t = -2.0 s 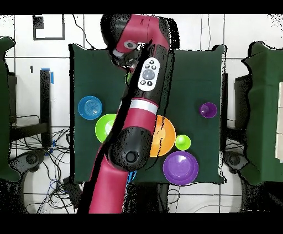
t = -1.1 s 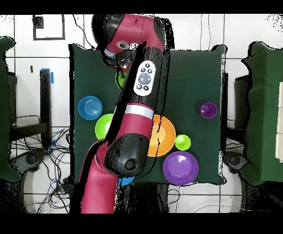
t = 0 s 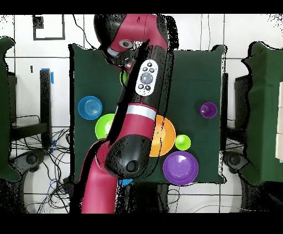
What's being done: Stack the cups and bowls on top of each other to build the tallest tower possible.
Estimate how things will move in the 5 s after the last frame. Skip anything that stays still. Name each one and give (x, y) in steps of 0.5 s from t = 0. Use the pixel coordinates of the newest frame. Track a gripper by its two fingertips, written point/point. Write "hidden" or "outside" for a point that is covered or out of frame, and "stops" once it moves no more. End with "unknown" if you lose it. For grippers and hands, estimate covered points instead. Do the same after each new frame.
small green bowl: (133, 78) (138, 83) (140, 83) (140, 82) (144, 79) (149, 77) (148, 75) (144, 76) (145, 76) (145, 76) (147, 78)
gripper: (127, 75)/(127, 75) (133, 79)/(133, 79) (134, 78)/(134, 78) (134, 78)/(134, 78) (139, 76)/(139, 76) (145, 73)/(145, 73) (140, 72)/(140, 72) (137, 72)/(137, 72) (138, 73)/(138, 73) (138, 73)/(138, 73) (136, 71)/(142, 75)

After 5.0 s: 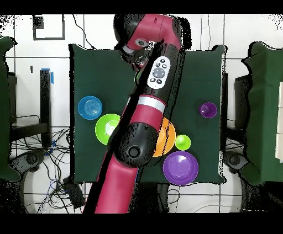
gripper: (136, 71)/(142, 75) (136, 71)/(143, 75) (135, 71)/(142, 75) (135, 68)/(142, 72) (136, 62)/(143, 66) (138, 56)/(146, 61) (149, 51)/(157, 56) (169, 45)/(178, 51) (187, 47)/(195, 52) (200, 60)/(208, 65) (208, 65)/(216, 70)

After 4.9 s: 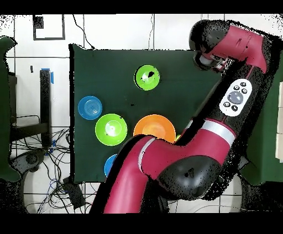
gripper: (208, 65)/(216, 70) (205, 67)/(213, 72) (199, 69)/(207, 74) (194, 71)/(202, 76) (192, 72)/(200, 77) (198, 77)/(206, 82) (198, 84)/(206, 89) (195, 85)/(203, 90) (195, 82)/(202, 86) (198, 84)/(198, 84) (196, 84)/(202, 88)

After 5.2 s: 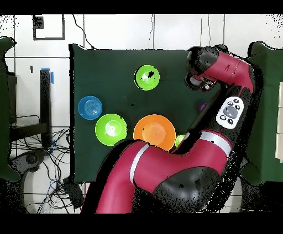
purple cup: (208, 110) (208, 110) (208, 110) (208, 110) (210, 109) (211, 106) (208, 104) (204, 97) (197, 86) (188, 73) (178, 64)
gripper: (196, 85)/(203, 89) (201, 88)/(208, 93) (201, 94)/(209, 98) (197, 102)/(205, 107) (202, 105)/(205, 107) (206, 102)/(206, 102) (201, 101)/(201, 101) (199, 94)/(199, 94) (191, 83)/(191, 83) (181, 68)/(181, 68) (173, 61)/(173, 61)

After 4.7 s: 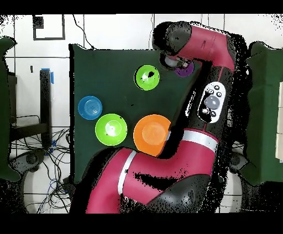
purple cup: (184, 68) (174, 62) (165, 60) (157, 56) (141, 57) (139, 61) (142, 64) (145, 67) (147, 68) stops
gripper: (177, 63)/(177, 63) (167, 59)/(167, 59) (161, 58)/(161, 58) (153, 52)/(153, 52) (137, 52)/(137, 52) (135, 58)/(135, 58) (139, 58)/(139, 58) (140, 61)/(140, 61) stops

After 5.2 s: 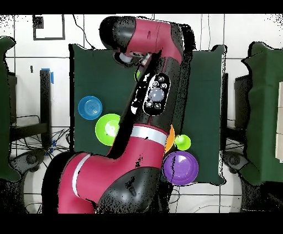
purple cup: (147, 68) (148, 70) (149, 72) (148, 78) (146, 81) (146, 77) (145, 74) (146, 76) stops
gripper: (142, 63)/(142, 63) (143, 65)/(143, 65) (143, 68)/(143, 68) (143, 75)/(143, 75) (141, 79)/(141, 79) (140, 70)/(140, 70) (141, 64)/(141, 64) (141, 70)/(141, 70) (142, 75)/(142, 75) (142, 74)/(142, 74) (142, 71)/(142, 71)

